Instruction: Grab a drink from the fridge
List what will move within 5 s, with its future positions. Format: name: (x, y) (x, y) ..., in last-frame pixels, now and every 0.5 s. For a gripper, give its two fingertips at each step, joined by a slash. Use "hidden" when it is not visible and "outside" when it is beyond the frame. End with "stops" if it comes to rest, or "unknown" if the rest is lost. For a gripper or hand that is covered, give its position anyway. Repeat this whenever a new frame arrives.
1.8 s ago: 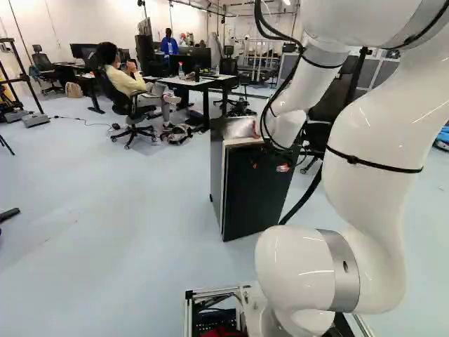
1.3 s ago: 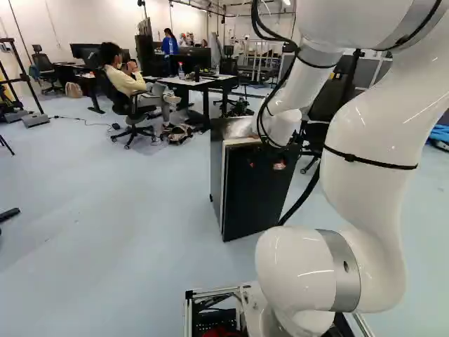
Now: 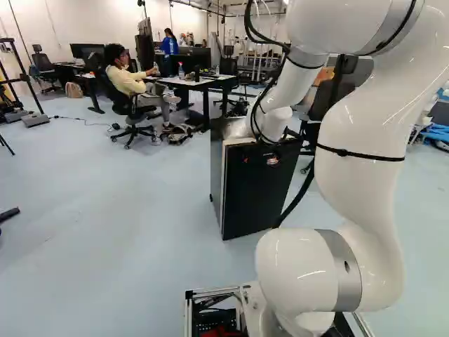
robot's right gripper: (246, 159)/(272, 160) (244, 158)/(270, 159) (245, 159)/(270, 160) (246, 162)/(273, 163) (247, 159)/(275, 161) (249, 151)/(277, 153) (250, 137)/(278, 139) (250, 129)/(277, 131) (249, 124)/(275, 126) (247, 124)/(273, 125) (246, 121)/(271, 122)

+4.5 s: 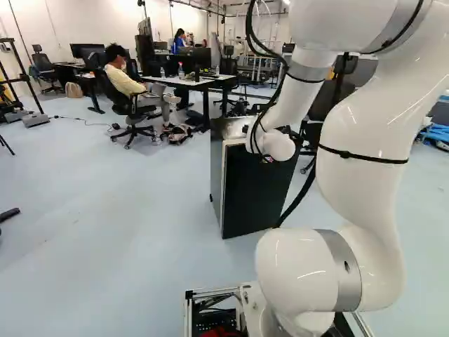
robot's right gripper: (247, 124)/(273, 125) (246, 121)/(271, 122) (245, 123)/(270, 124) (244, 124)/(269, 125) (251, 123)/(261, 124) (252, 118)/(261, 119) stops

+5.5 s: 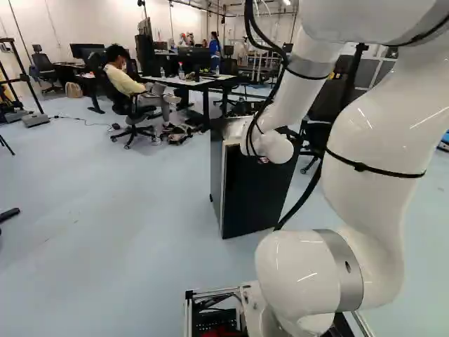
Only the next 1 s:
robot's right gripper: (247, 122)/(258, 122) (244, 132)/(255, 132) (241, 142)/(253, 142)

